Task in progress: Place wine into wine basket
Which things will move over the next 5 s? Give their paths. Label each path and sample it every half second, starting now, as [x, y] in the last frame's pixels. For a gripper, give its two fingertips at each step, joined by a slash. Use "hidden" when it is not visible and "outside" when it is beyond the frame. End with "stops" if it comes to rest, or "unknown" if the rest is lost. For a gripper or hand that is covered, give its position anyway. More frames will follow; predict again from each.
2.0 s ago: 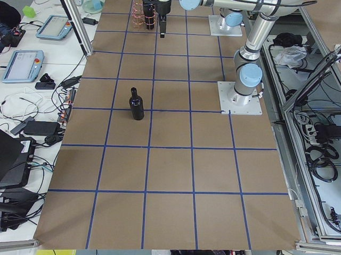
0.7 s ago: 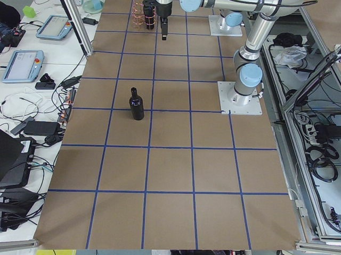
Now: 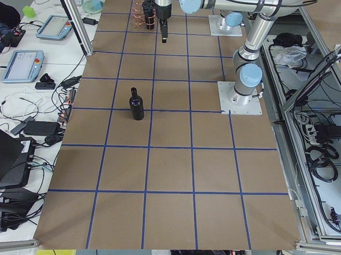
robot's left gripper: [164, 43]/[163, 33] [160, 47]/[159, 37] [149, 69]/[150, 56] [137, 86]/[138, 73] [132, 94]/[133, 81] [132, 98]/[133, 85] [132, 98]/[133, 89] [133, 98]/[133, 92] [134, 97]/[134, 93] [134, 98]/[134, 93] [134, 100]/[135, 91]

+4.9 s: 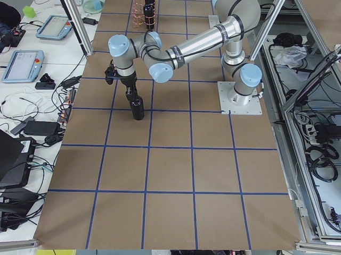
dark wine bottle: [136, 105] [136, 105] [136, 105] [136, 105] [136, 105] [136, 105] [136, 105] [137, 101] [139, 93] [141, 85] [149, 68]
robot's left gripper: [134, 100]/[135, 91] [136, 99]/[137, 90] [139, 96]/[139, 93] [138, 94]/[138, 94] [138, 96]/[139, 90] [135, 100]/[137, 86] [134, 100]/[135, 90] [134, 99]/[135, 91] [136, 97]/[136, 93] [138, 83]/[139, 78] [149, 57]/[149, 53]

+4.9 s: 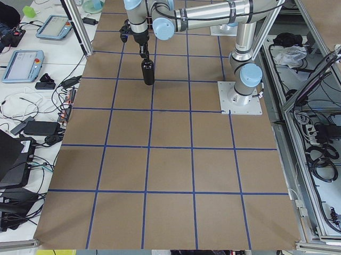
dark wine bottle: [148, 70] [160, 58] [172, 47] [174, 47] [176, 47] stops
robot's left gripper: [147, 60]/[147, 56] [163, 43]/[164, 39] [172, 36]/[173, 33] [175, 36]/[176, 33] [176, 36]/[177, 32] [173, 35]/[175, 26] [159, 33]/[159, 22] [146, 51]/[146, 40] [148, 60]/[147, 49] [155, 60]/[153, 49] [158, 62]/[156, 51]
robot's right gripper: outside outside outside outside outside outside outside outside [170, 1]/outside [171, 12]/[173, 4] [172, 19]/[173, 11]

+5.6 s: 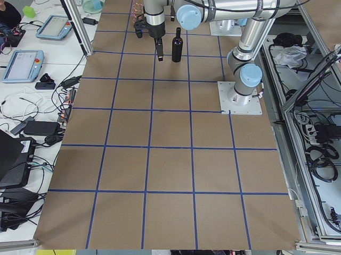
dark wine bottle: [177, 47] [177, 47] [177, 47] [177, 47] [177, 47] [177, 47] [177, 47] [176, 43] [173, 27] [170, 11] hidden
robot's left gripper: [161, 61]/[159, 50] [163, 62]/[161, 51] [164, 62]/[162, 51] [164, 62]/[162, 51] [164, 62]/[162, 51] [165, 63]/[163, 52] [165, 63]/[163, 51] [164, 63]/[162, 52] [164, 62]/[162, 51] [163, 55]/[162, 44] [163, 53]/[163, 42]
robot's right gripper: [172, 21]/[174, 13] [173, 26]/[174, 17] [176, 33]/[177, 24] [176, 36]/[177, 27] [176, 36]/[177, 29] [178, 37]/[178, 32] [178, 37]/[178, 33] [177, 34]/[177, 31] [174, 21]/[175, 18] outside outside

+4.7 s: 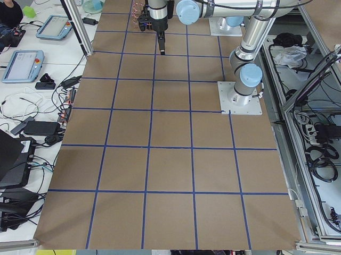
robot's left gripper: [163, 54]/[162, 44] [163, 52]/[163, 42] [163, 52]/[163, 41] [163, 51]/[163, 41] [164, 50]/[163, 39] [167, 46]/[167, 34] [169, 47]/[169, 35] stops

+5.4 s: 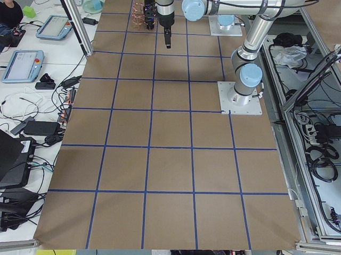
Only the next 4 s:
robot's right gripper: outside outside outside outside outside outside outside [162, 4]/outside [165, 7]/outside

